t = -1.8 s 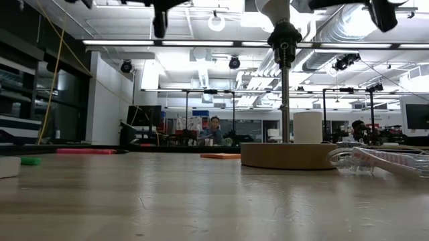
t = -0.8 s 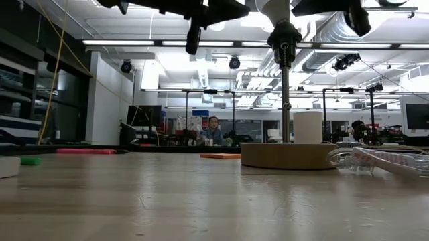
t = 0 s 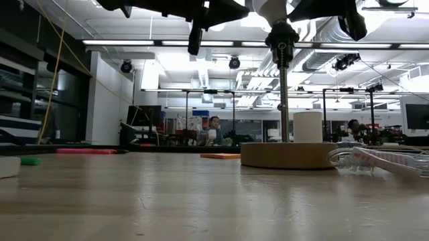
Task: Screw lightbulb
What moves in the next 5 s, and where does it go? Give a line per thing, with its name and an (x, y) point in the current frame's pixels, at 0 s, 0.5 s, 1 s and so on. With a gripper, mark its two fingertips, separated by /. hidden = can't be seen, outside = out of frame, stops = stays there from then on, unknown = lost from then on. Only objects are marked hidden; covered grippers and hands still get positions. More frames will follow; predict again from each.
robot's left gripper: (248, 13)/(248, 13) (249, 15)/(249, 15) (250, 19)/(250, 19) (268, 21)/(268, 21) (270, 16)/(270, 16) (269, 17)/(269, 17) (268, 19)/(268, 19) (260, 30)/(260, 30) (253, 14)/(253, 14) (256, 3)/(256, 3) outside
robot's right gripper: (289, 20)/(289, 20) (289, 20)/(289, 20) (291, 22)/(291, 22) (291, 22)/(291, 22) (291, 22)/(291, 22) (293, 21)/(293, 21) (303, 15)/(303, 15) (310, 14)/(310, 14) stops

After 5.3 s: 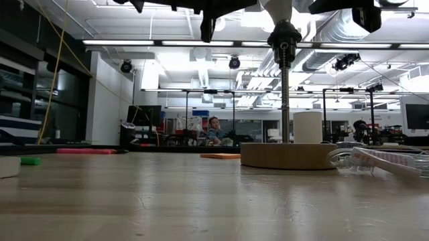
robot's left gripper: outside outside outside outside outside (265, 1)/(265, 1) outside (264, 7)/(264, 7) (263, 8)/(263, 8) (263, 17)/(263, 17) (249, 18)/(249, 18)
robot's right gripper: (310, 11)/(310, 11) outside outside outside outside outside outside (284, 3)/(284, 3) (282, 11)/(282, 11) (284, 17)/(284, 17) (298, 6)/(298, 6)

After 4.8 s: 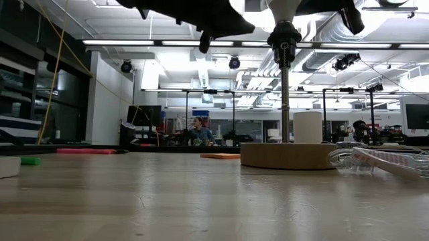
bundled clear power cord with tag: (383, 161) (383, 161) (383, 161) (383, 161) (383, 161) (383, 161) (384, 162) (386, 164) (376, 166) (368, 167) (369, 168)
robot's left gripper: (254, 28)/(254, 28) outside outside outside outside (289, 1)/(289, 1) (284, 12)/(284, 12) (282, 16)/(282, 16) (277, 14)/(277, 14) (271, 23)/(271, 23) (247, 35)/(247, 35)
robot's right gripper: (294, 14)/(294, 14) (296, 8)/(296, 8) (283, 19)/(283, 19) (274, 24)/(274, 24) (274, 23)/(274, 23) (278, 17)/(278, 17) (282, 14)/(282, 14) (286, 9)/(286, 9) (292, 10)/(292, 10) outside (313, 18)/(313, 18)

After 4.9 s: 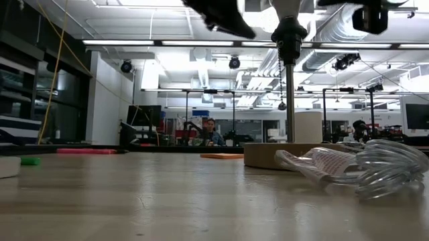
white lightbulb: (287, 6) (287, 6) (287, 6) (288, 6) (286, 2) (292, 4) stops
robot's left gripper: (255, 35)/(255, 35) outside outside outside (273, 7)/(273, 7) (244, 35)/(244, 35) outside outside outside (272, 22)/(272, 22) (248, 16)/(248, 16)
robot's right gripper: (318, 6)/(318, 6) (292, 29)/(292, 29) (279, 25)/(279, 25) (279, 14)/(279, 14) (294, 12)/(294, 12) (304, 0)/(304, 0) (289, 30)/(289, 30) (279, 19)/(279, 19) (286, 10)/(286, 10) (312, 1)/(312, 1) (308, 18)/(308, 18)

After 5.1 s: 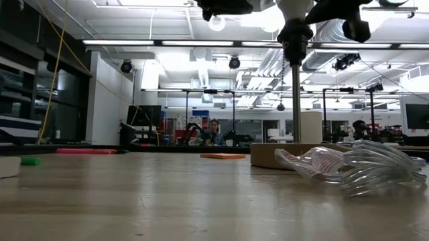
bundled clear power cord with tag: (363, 167) (363, 167) (363, 167) (361, 167) (359, 167) (359, 167) (359, 167) (359, 167) (316, 166) stops
robot's left gripper: (252, 8)/(252, 8) outside outside (268, 20)/(268, 20) (241, 26)/(241, 26) outside outside (293, 13)/(293, 13) (264, 33)/(264, 33) (240, 32)/(240, 32) outside
robot's right gripper: (305, 22)/(305, 22) (286, 30)/(286, 30) (280, 20)/(280, 20) (304, 7)/(304, 7) (309, 16)/(309, 16) (294, 34)/(294, 34) (279, 31)/(279, 31) (286, 20)/(286, 20) (306, 10)/(306, 10) (312, 17)/(312, 17) (295, 34)/(295, 34)

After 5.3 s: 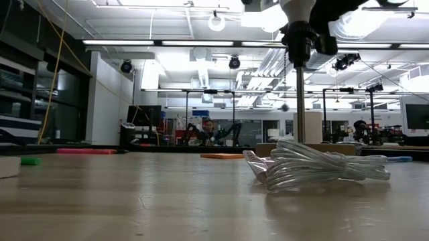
bundled clear power cord with tag: (314, 166) (314, 166) (268, 159) (222, 152) stops
robot's left gripper: outside outside (300, 11)/(300, 11) (269, 35)/(269, 35) (231, 41)/(231, 41) (260, 43)/(260, 43) (250, 33)/(250, 33) outside outside outside (242, 14)/(242, 14)
robot's right gripper: (281, 32)/(281, 32) (277, 32)/(277, 32) (289, 23)/(289, 23) (309, 17)/(309, 17) (322, 11)/(322, 11) outside outside outside outside outside outside

